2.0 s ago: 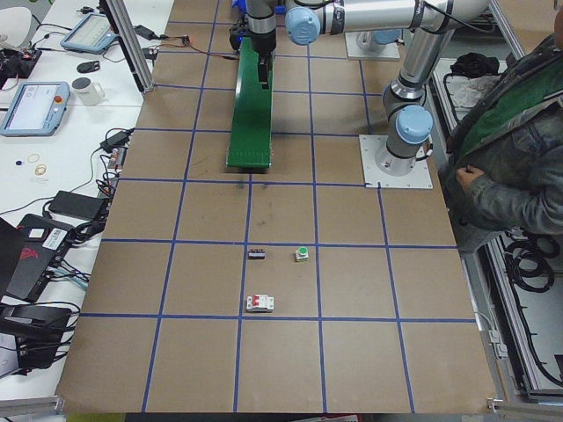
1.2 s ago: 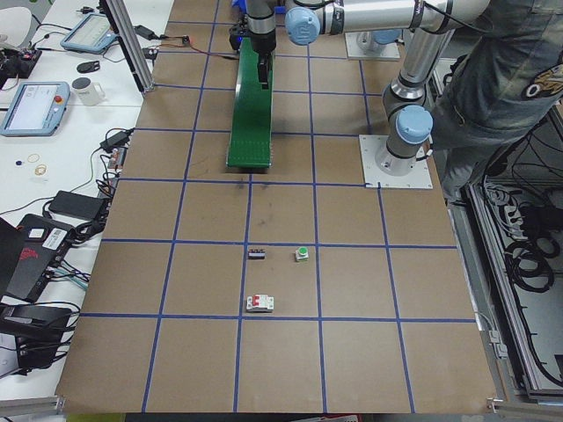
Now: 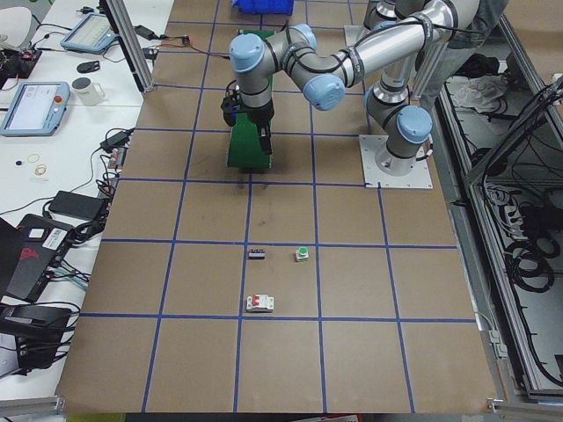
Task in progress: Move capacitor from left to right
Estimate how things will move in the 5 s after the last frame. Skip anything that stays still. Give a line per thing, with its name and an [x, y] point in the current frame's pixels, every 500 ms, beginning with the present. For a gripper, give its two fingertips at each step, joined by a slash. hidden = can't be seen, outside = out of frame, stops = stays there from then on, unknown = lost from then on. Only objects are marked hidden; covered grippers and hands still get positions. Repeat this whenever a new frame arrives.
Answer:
robot's left gripper: [269, 153]/[266, 131] [269, 212]/[267, 188] [260, 251]/[261, 227] [254, 270]/[257, 247] [251, 265]/[251, 242] [250, 262]/[249, 241] [256, 261]/[256, 242] [266, 264]/[267, 244] [277, 263]/[278, 243] [265, 259]/[266, 237] [249, 255]/[250, 234]

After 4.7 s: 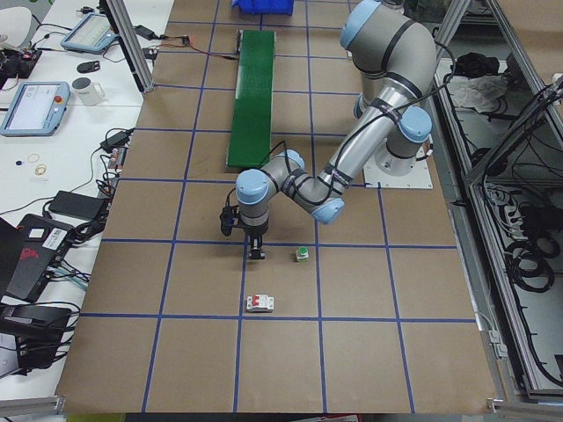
dark cylindrical capacitor: [256, 254] [256, 254] [256, 254] [256, 254] [257, 255] [257, 254] [250, 232] [244, 203] [239, 169] [235, 139] [234, 143]
robot's left gripper: [257, 256]/[258, 234] [248, 256]/[248, 235] [248, 258]/[248, 238] [249, 259]/[250, 241] [251, 259]/[251, 244] [253, 259]/[254, 250] [249, 242]/[249, 234] [230, 208]/[231, 200] [220, 164]/[223, 156] [232, 142]/[234, 135] [234, 146]/[235, 138]

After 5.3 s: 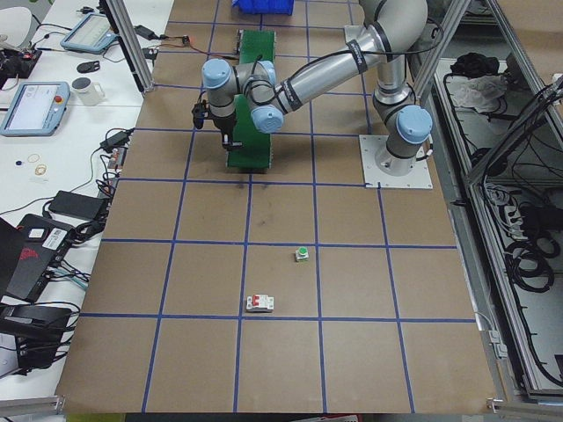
dark cylindrical capacitor: [234, 145] [245, 151] [247, 151] [247, 147] [248, 140] [248, 133] [249, 127] [249, 122] [250, 116] [250, 111] [251, 105]
robot's left gripper: [231, 150]/[231, 143] [242, 158]/[242, 151] [243, 158]/[242, 151] [236, 159]/[236, 141] [222, 154]/[222, 136] [221, 149]/[220, 130] [225, 143]/[224, 124] [237, 133]/[236, 114] [256, 123]/[256, 104] [262, 120]/[262, 102] [262, 121]/[262, 102]
robot's right gripper: outside outside outside outside outside [267, 2]/outside [260, 10]/outside [254, 20]/[255, 10] [255, 27]/[257, 18] [259, 38]/[261, 29] [256, 44]/[258, 35]

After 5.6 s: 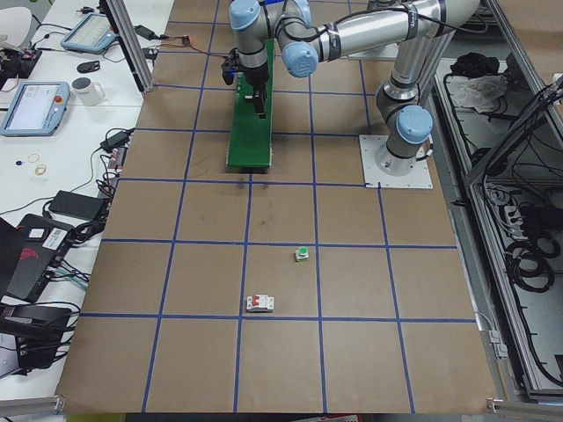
dark cylindrical capacitor: [252, 98] [252, 92] [252, 86] [252, 82] hidden hidden hidden hidden hidden hidden hidden
robot's right gripper: [252, 47]/[255, 39] [252, 47]/[254, 39] [252, 48]/[254, 39] [251, 51]/[253, 42] [251, 55]/[253, 46] [254, 57]/[256, 48] [254, 57]/[256, 48] [251, 53]/[253, 44] [255, 57]/[257, 48] [259, 58]/[260, 51] [253, 39]/[254, 35]

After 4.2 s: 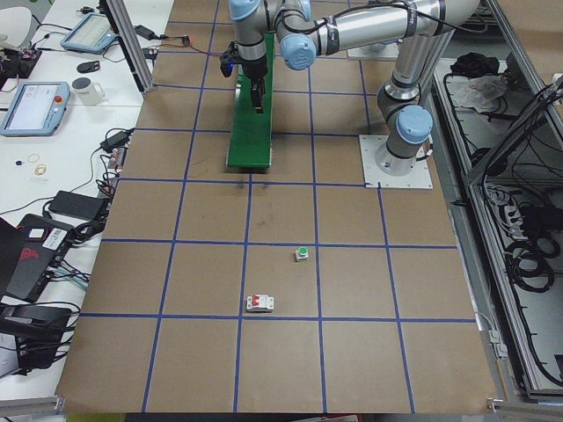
robot's right gripper: [257, 58]/[259, 49] [257, 53]/[257, 49] [251, 28]/[252, 23] outside outside outside outside outside outside outside outside

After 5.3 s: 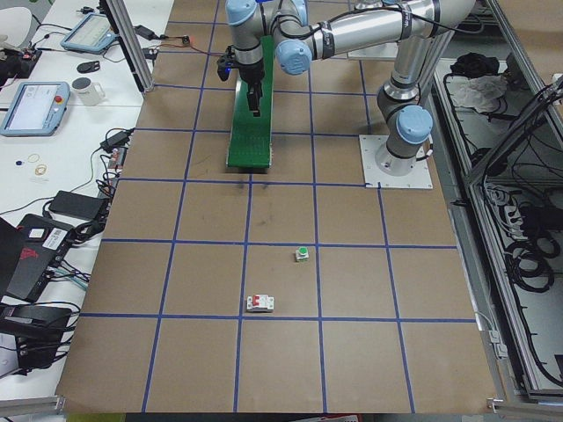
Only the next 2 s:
robot's right gripper: outside outside outside outside [261, 0]/outside

